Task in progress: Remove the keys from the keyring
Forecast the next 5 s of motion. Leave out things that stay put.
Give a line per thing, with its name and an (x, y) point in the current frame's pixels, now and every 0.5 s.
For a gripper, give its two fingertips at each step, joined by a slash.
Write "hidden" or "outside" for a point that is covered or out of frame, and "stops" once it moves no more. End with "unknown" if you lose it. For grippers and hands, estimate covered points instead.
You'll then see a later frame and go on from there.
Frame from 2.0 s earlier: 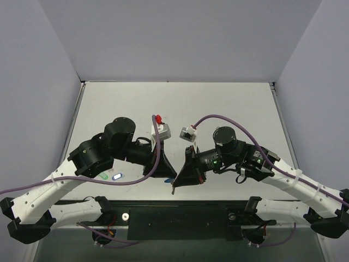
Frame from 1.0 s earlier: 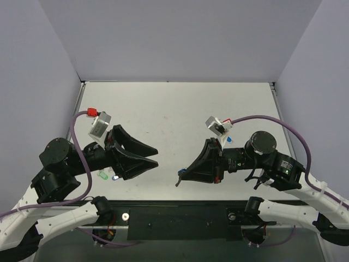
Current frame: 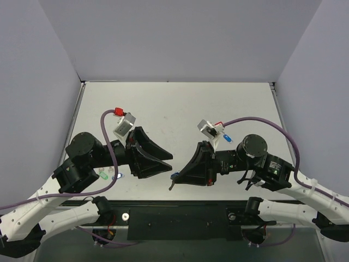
key with blue tag: (174, 179) (172, 178) (171, 179) (170, 180) (170, 181) (170, 182) (170, 185) (168, 190) (167, 190) (169, 189) (166, 191)
thin metal keyring: (177, 174) (175, 173) (174, 173) (174, 173) (173, 174) (173, 176) (171, 179) (169, 183) stops
robot's left gripper: (172, 156)/(172, 166) (173, 161)/(173, 170) (176, 163)/(175, 169) (175, 167)/(175, 171) (174, 170)/(174, 171) (174, 172)/(174, 172) (172, 176)/(172, 176) (169, 181)/(169, 181) (165, 176)/(165, 181) (160, 169)/(160, 177) (164, 169)/(164, 175)
robot's right gripper: (175, 180)/(174, 179) (173, 178)/(173, 177) (172, 179)/(172, 178) (171, 180)/(170, 179) (171, 181)/(171, 180) (170, 182)/(170, 181) (169, 186)/(169, 185) (168, 191)/(168, 190) stops

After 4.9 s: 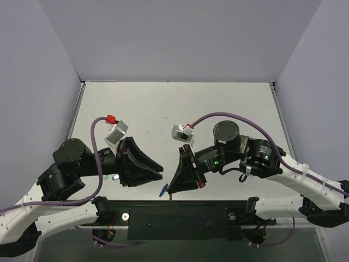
robot's left gripper: (163, 168)/(163, 175) (166, 171)/(165, 178) (165, 173)/(164, 179) (166, 175)/(166, 180) (167, 179)/(167, 179) (169, 180)/(169, 180) (169, 186)/(169, 186) (171, 186)/(171, 186) (163, 177)/(164, 185) (164, 175)/(165, 183) (168, 180)/(168, 187)

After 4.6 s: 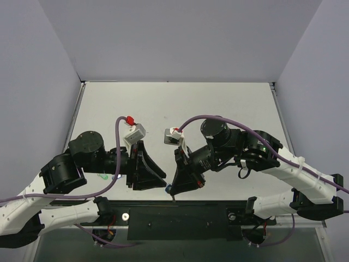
key with blue tag: (170, 191) (171, 191) (171, 190) (171, 190) (172, 188) (172, 179) (169, 167) (165, 163) (161, 168) (159, 173) (159, 174)
thin metal keyring: (170, 186) (170, 186) (170, 186) (170, 185) (170, 185) (169, 175) (166, 164) (162, 159) (159, 164) (156, 167) (156, 168)
robot's left gripper: (166, 175)/(167, 183) (168, 181)/(168, 188) (169, 182)/(168, 188) (169, 187)/(169, 188) (169, 185)/(169, 185) (170, 175)/(170, 175) (166, 164)/(166, 164) (163, 159)/(163, 159) (155, 156)/(158, 165) (152, 160)/(153, 165) (154, 164)/(155, 167)
robot's right gripper: (170, 193)/(170, 192) (170, 193)/(170, 192) (170, 193)/(170, 192) (170, 193)/(170, 191) (170, 191)/(170, 189) (170, 184)/(170, 180) (165, 172)/(165, 168) (161, 163)/(161, 162) (157, 170)/(157, 169) (157, 174)/(158, 173) (157, 174)/(157, 173)

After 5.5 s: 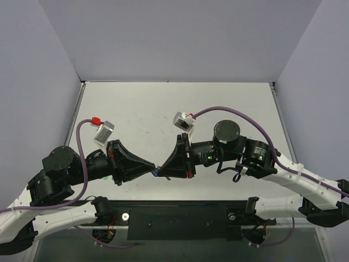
key with blue tag: (159, 174) (160, 177) (162, 183) (161, 181) (160, 179) (161, 177) (161, 176) (162, 176) (163, 179) (163, 182) (164, 182)
thin metal keyring: (156, 168) (159, 171) (162, 177) (162, 175) (160, 171) (161, 169) (162, 169) (162, 169) (164, 172) (164, 174) (165, 175)
robot's left gripper: (155, 166)/(155, 166) (158, 170)/(158, 170) (161, 175)/(161, 175) (161, 171)/(162, 174) (158, 163)/(159, 170) (158, 164)/(159, 169) (160, 164)/(160, 167) (161, 166)/(161, 166) (163, 169)/(163, 169) (164, 172)/(164, 172) (164, 173)/(164, 173)
robot's right gripper: (157, 174)/(157, 173) (158, 178)/(158, 177) (161, 185)/(161, 184) (160, 182)/(161, 181) (159, 179)/(159, 178) (160, 177)/(160, 176) (160, 177)/(160, 176) (160, 177)/(160, 176) (162, 180)/(162, 179) (162, 183)/(162, 182) (162, 184)/(162, 183)

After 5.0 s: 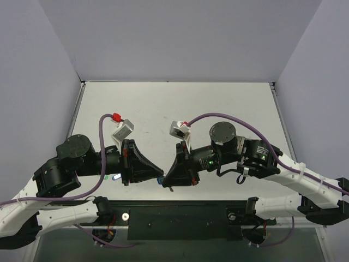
key with blue tag: (164, 182) (163, 179) (161, 176) (160, 174) (160, 174) (159, 172) (158, 168) (157, 166) (156, 166) (157, 171) (159, 177)
thin metal keyring: (165, 175) (162, 172) (160, 170) (160, 167) (160, 166) (160, 164) (158, 160) (157, 156) (156, 156) (159, 162) (162, 169)
robot's left gripper: (164, 173)/(164, 173) (162, 168)/(163, 174) (155, 163)/(156, 172) (159, 161)/(158, 168) (160, 164)/(160, 164) (159, 162)/(159, 162) (157, 158)/(157, 158) (156, 154)/(156, 154) (155, 153)/(155, 153) (158, 159)/(158, 159) (161, 168)/(161, 168)
robot's right gripper: (162, 184)/(162, 183) (161, 181)/(161, 180) (159, 179)/(159, 177) (158, 175)/(158, 174) (157, 174)/(158, 173) (158, 174)/(159, 171) (161, 164)/(162, 161) (158, 161)/(159, 159) (157, 161)/(157, 160) (160, 167)/(161, 166) (163, 175)/(163, 174)

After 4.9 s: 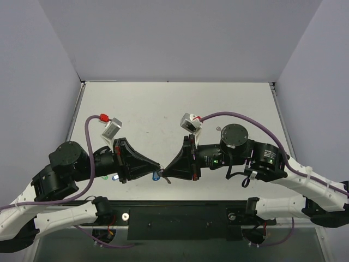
key with blue tag: (159, 176) (159, 180) (161, 179) (160, 175) (159, 172) (159, 172) (160, 175) (163, 180) (165, 185) (168, 186) (168, 187)
thin metal keyring: (161, 168) (162, 173) (161, 173) (160, 170) (159, 166) (159, 166) (160, 168) (163, 174) (165, 179) (167, 181) (167, 182)
robot's left gripper: (160, 166)/(160, 166) (161, 172)/(161, 172) (157, 168)/(159, 176) (149, 160)/(151, 169) (157, 158)/(157, 163) (158, 162)/(158, 162) (158, 164)/(158, 164) (162, 171)/(162, 171) (165, 177)/(165, 177) (166, 180)/(166, 180) (164, 181)/(164, 181)
robot's right gripper: (162, 174)/(163, 172) (163, 178)/(163, 177) (163, 177)/(163, 176) (162, 173)/(162, 172) (161, 171)/(161, 170) (160, 171)/(161, 169) (161, 172)/(161, 171) (164, 178)/(165, 177) (166, 183)/(167, 182) (170, 185)/(170, 184) (170, 185)/(170, 183)

